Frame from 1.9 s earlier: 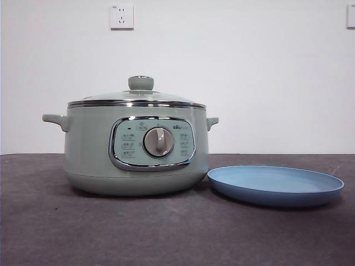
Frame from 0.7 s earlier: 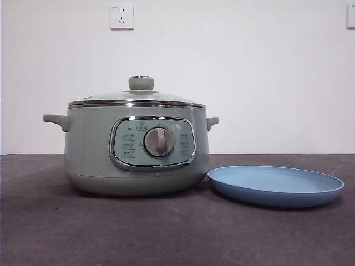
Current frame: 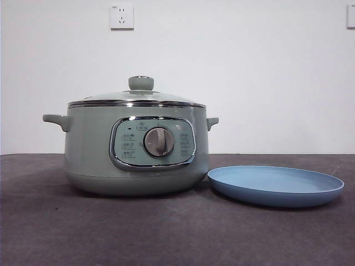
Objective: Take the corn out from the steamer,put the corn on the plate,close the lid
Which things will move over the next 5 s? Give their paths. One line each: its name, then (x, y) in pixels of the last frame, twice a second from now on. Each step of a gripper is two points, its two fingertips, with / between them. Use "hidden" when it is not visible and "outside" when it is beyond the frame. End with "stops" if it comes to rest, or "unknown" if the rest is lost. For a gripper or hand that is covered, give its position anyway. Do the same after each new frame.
glass lid with green knob: (137, 95) (137, 95) (137, 95) (137, 95) (137, 95) (137, 95) (136, 93) (124, 43) hidden hidden hidden
left gripper: outside outside outside (104, 25)/(138, 3) (119, 63)/(153, 50) (131, 90)/(161, 86) (132, 87)/(158, 88) (116, 29)/(145, 27) outside outside outside
right gripper: outside outside outside outside outside outside outside outside (238, 5)/(257, 17) (159, 62)/(196, 73) (117, 111)/(165, 118)

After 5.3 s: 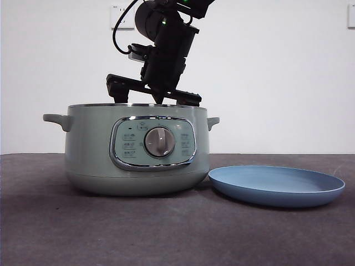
glass lid with green knob: hidden hidden hidden hidden hidden hidden hidden (107, 28) (127, 73) (135, 88) (136, 92)
yellow corn cob: hidden hidden hidden (252, 3) (266, 132) (285, 176) stops
left gripper: outside outside outside outside outside outside outside (104, 8)/(133, 9) (123, 61)/(150, 63) (130, 79)/(156, 81) (132, 84)/(157, 86)
right gripper: (120, 131)/(166, 136) (133, 145)/(151, 146) (140, 117)/(159, 118) (233, 10)/(254, 3) (246, 137)/(269, 130) (264, 180)/(288, 173) (256, 166)/(298, 170) (270, 56)/(323, 70) outside outside outside

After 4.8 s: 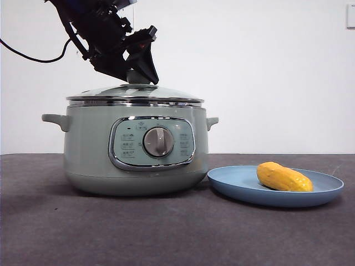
left gripper: (131, 83)/(156, 84) (133, 87)/(159, 88) (132, 88)/(158, 90) (132, 89)/(158, 90) (127, 75)/(159, 70) outside outside outside outside outside outside

